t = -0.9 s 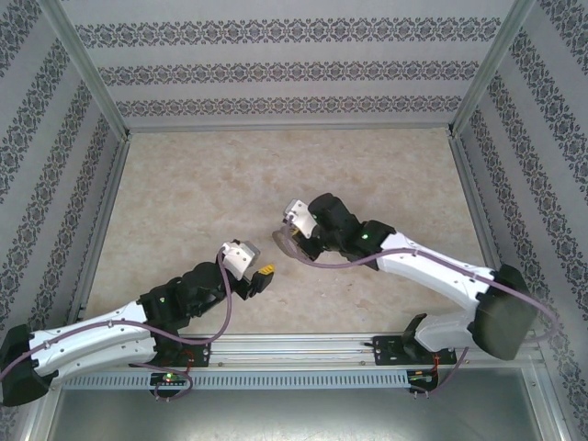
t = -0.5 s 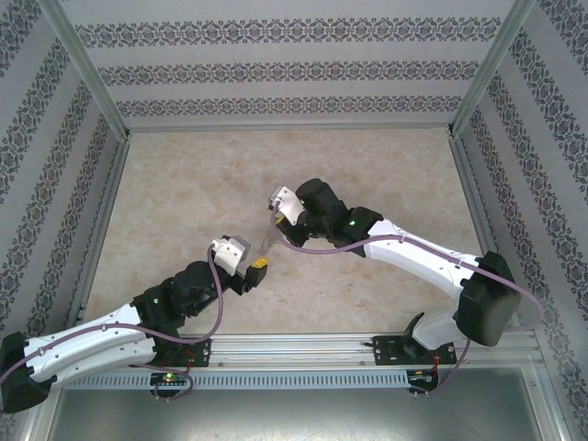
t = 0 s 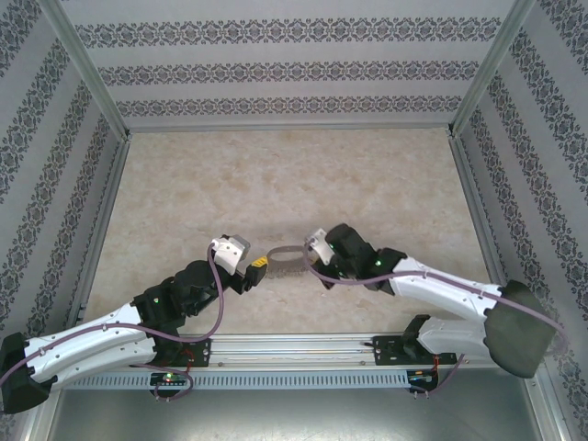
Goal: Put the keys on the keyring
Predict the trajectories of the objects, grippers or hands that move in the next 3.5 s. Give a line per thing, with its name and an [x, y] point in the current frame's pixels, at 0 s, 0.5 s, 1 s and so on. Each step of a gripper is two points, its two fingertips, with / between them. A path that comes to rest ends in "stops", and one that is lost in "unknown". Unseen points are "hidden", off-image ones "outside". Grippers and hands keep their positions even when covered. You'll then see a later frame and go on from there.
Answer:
metal keyring plate: [288, 261] [300, 266] [311, 270] stops
robot's left gripper: [243, 241]/[265, 257] [246, 240]/[267, 257] [249, 240]/[271, 258] [242, 233]/[271, 252] [220, 227]/[251, 235] [175, 215]/[208, 211] [170, 215]/[202, 214] [170, 209]/[202, 208]
robot's right gripper: [313, 264]/[313, 264] [329, 271]/[329, 271] [338, 280]/[350, 277] [320, 247]/[351, 234] [368, 202]/[399, 203] [372, 205]/[403, 202] [382, 198]/[413, 199] [379, 200]/[411, 200]

